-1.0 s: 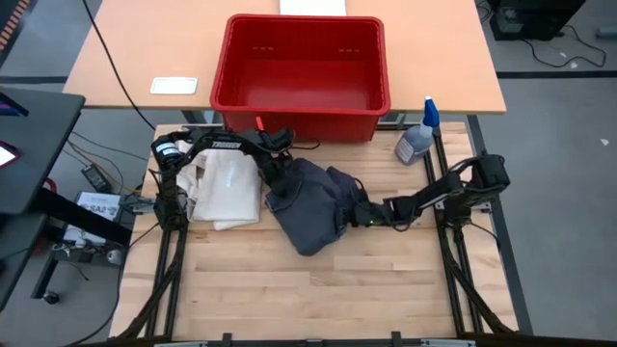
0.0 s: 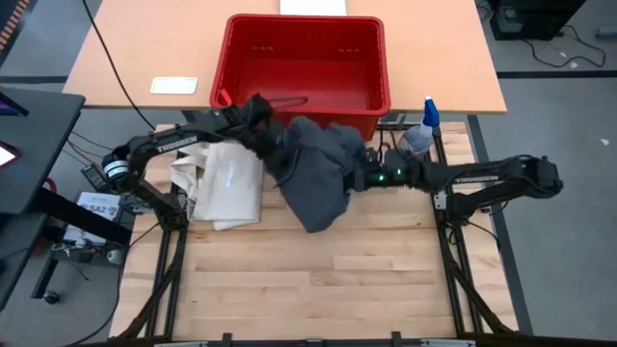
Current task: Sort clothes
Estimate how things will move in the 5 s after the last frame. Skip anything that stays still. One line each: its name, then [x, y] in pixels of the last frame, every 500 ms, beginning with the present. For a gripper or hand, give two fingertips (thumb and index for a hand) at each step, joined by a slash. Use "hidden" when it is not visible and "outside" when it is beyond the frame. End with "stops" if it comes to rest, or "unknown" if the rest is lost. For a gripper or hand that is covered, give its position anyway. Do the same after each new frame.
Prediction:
dark gray folded clothes: [316, 172] [323, 106] [308, 58] [306, 66] [305, 78] [306, 82] stops
hand on the left: outside outside [253, 317]/[236, 294] [263, 287]/[247, 269] [268, 293]/[250, 272] [265, 300]/[245, 278] [260, 307]/[237, 285] outside outside outside outside
hand on the right: outside outside [362, 328]/[377, 305] [352, 288]/[367, 269] [351, 292]/[369, 272] [367, 301]/[387, 280] [386, 311]/[409, 289] outside outside outside outside
robot's left gripper: [289, 167]/[290, 168] [288, 105]/[289, 107] [281, 59]/[283, 60] [283, 72]/[285, 72] [280, 92]/[285, 92] [276, 90]/[290, 90] [265, 73]/[281, 77] [263, 49]/[281, 61] [267, 70]/[285, 87] [250, 110]/[266, 126] [235, 150]/[248, 161]
robot's right gripper: [332, 179]/[334, 179] [340, 116]/[342, 115] [320, 65]/[323, 64] [320, 70]/[324, 70] [324, 82]/[334, 82] [332, 76]/[344, 74] [348, 66]/[361, 62] [368, 56]/[381, 50] [408, 80]/[420, 73] [401, 121]/[408, 117] [393, 151]/[396, 148]

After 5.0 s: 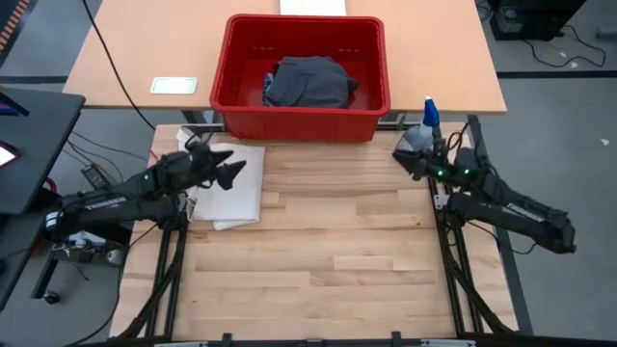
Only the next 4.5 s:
robot's left gripper: [235, 150]/[248, 161] [239, 176]/[248, 178] [237, 187]/[246, 197] [246, 212]/[249, 225] [248, 216]/[248, 233] stops
robot's right gripper: [393, 151]/[396, 148] [381, 173]/[382, 171] [380, 182]/[380, 179] stops

